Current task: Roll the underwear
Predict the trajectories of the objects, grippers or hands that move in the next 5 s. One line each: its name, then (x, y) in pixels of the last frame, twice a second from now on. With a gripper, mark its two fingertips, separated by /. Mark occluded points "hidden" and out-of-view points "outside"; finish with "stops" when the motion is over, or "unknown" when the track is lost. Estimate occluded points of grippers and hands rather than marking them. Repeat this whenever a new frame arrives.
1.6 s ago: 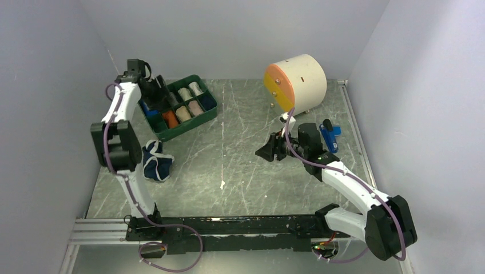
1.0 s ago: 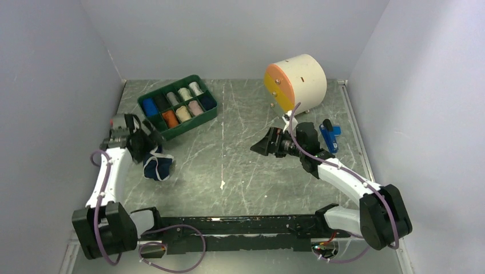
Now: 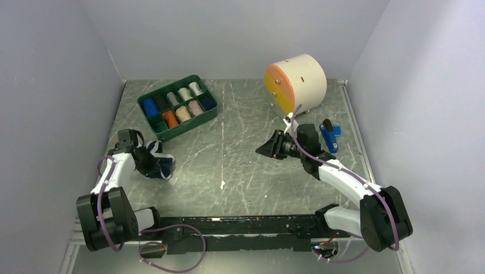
navy underwear with white trim: (158, 162) (192, 157) (227, 153) (250, 152) (233, 159) stops
robot's left gripper: (159, 168)/(159, 168) (175, 146)/(175, 146) (250, 132)/(250, 132) (227, 138)/(227, 138) (183, 172)/(200, 162) (216, 183)/(234, 185) (224, 186)/(239, 189) (223, 185)/(235, 186) (225, 185)/(230, 186) (224, 185)/(227, 185) (225, 181)/(236, 182)
robot's right gripper: (257, 150)/(261, 151) (261, 146)/(265, 147) (276, 131)/(281, 132) (279, 131)/(285, 132) (261, 151)/(268, 151) (265, 162)/(273, 162) (264, 160)/(272, 160) (264, 158)/(269, 157) (266, 155)/(267, 155) stops

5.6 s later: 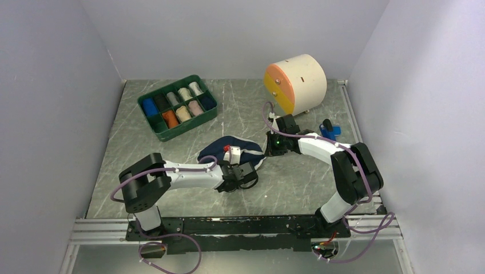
navy underwear with white trim: (231, 157) (232, 158) (236, 165) (239, 180) (249, 174) (251, 166) (251, 166) (251, 166) (251, 165) (250, 163) (241, 157)
robot's left gripper: (225, 182)/(227, 182) (222, 171)/(222, 171) (193, 163)/(193, 163) (205, 172)/(206, 172) (206, 150)/(211, 149) (213, 176)/(222, 174) (220, 176)/(224, 175) (224, 174)/(225, 174) (224, 174)/(224, 174) (220, 173)/(220, 173) (206, 161)/(206, 161)
robot's right gripper: (266, 155)/(266, 155) (268, 152)/(268, 152) (275, 147)/(275, 146) (272, 160)/(272, 160) (265, 134)/(265, 134) (265, 137)/(272, 137) (268, 137)/(275, 137) (260, 141)/(269, 140) (255, 136)/(264, 135) (262, 132)/(262, 132) (263, 133)/(263, 133)

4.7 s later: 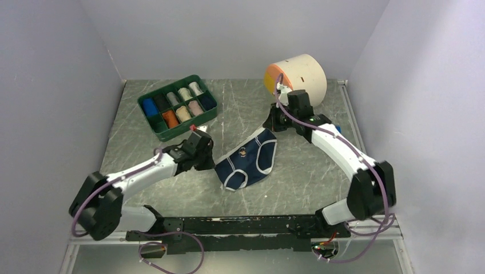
navy underwear with white trim: (249, 160) (234, 154) (221, 181) (229, 172) (231, 167) (231, 165) (231, 165) (232, 166) (234, 168) stops
robot's left gripper: (214, 165)/(214, 165) (197, 152)/(197, 152) (179, 157)/(179, 157) (199, 156)/(199, 156) (191, 147)/(200, 149) (193, 158)/(204, 159) (196, 175)/(205, 173) (197, 175)/(202, 174) (192, 173)/(204, 171) (191, 180)/(204, 175) (193, 180)/(206, 174)
robot's right gripper: (264, 125)/(265, 125) (261, 143)/(261, 143) (259, 154)/(259, 154) (255, 146)/(255, 146) (252, 135)/(260, 135) (247, 152)/(250, 151) (255, 169)/(256, 169) (261, 177)/(261, 177) (261, 176)/(265, 176) (259, 148)/(263, 148) (260, 146)/(263, 145)

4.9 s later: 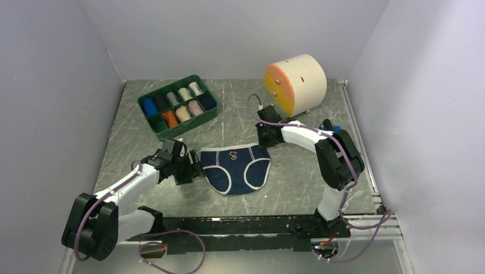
robot's left gripper: (193, 180)/(206, 175) (193, 180)/(206, 175) (193, 180)/(206, 173) (197, 174)/(204, 169) (202, 172)/(205, 169) (203, 171)/(204, 170) (204, 171)/(204, 170) (204, 171)/(204, 170) (204, 171)/(204, 171) (202, 169)/(203, 168) (206, 163)/(206, 163)
robot's right gripper: (260, 147)/(263, 146) (257, 144)/(260, 143) (254, 142)/(258, 141) (235, 142)/(240, 141) (213, 146)/(219, 145) (194, 151)/(200, 149) (199, 155)/(204, 153) (198, 154)/(202, 152) (199, 153)/(200, 152) (200, 151)/(200, 151) (208, 143)/(209, 143)

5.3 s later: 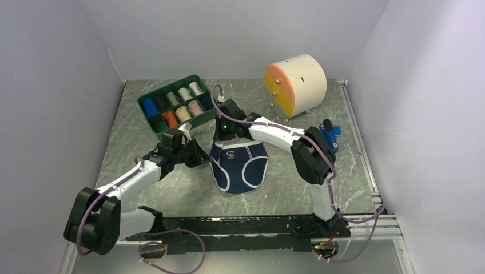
navy underwear with white trim: (239, 166) (242, 166) (247, 166) (249, 166) (249, 165) (249, 165) (249, 164) (249, 164) (249, 164) (246, 168) (242, 174)
robot's left gripper: (212, 159)/(212, 159) (235, 160)/(235, 160) (259, 160)/(260, 159) (266, 160)/(266, 160) (267, 160)/(270, 159) (257, 157)/(271, 153) (230, 182)/(245, 177) (240, 190)/(245, 187) (245, 191)/(245, 190) (234, 196)/(234, 196) (224, 203)/(224, 203)
robot's right gripper: (215, 139)/(215, 139) (234, 137)/(234, 137) (252, 135)/(252, 135) (257, 138)/(257, 138) (258, 136)/(261, 137) (260, 130)/(269, 131) (262, 159)/(268, 160) (254, 172)/(259, 172) (254, 170)/(259, 171) (246, 161)/(252, 161) (224, 153)/(230, 150)

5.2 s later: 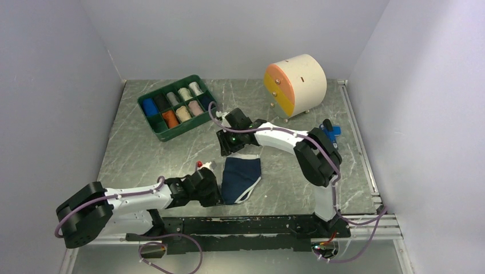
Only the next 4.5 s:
robot's left gripper: (224, 203)/(224, 203) (225, 203)/(225, 203) (225, 203)/(225, 203) (224, 204)/(224, 204) (221, 204)/(221, 204) (210, 203)/(217, 201) (224, 194)/(227, 193) (223, 196)/(225, 196) (233, 175)/(238, 174) (238, 170)/(242, 169)
robot's right gripper: (222, 155)/(228, 151) (227, 157)/(229, 155) (228, 156)/(228, 156) (227, 150)/(227, 150) (221, 149)/(228, 146) (237, 149)/(238, 148) (248, 161)/(249, 161) (249, 158)/(250, 157) (252, 154)/(257, 154) (254, 168)/(260, 169)

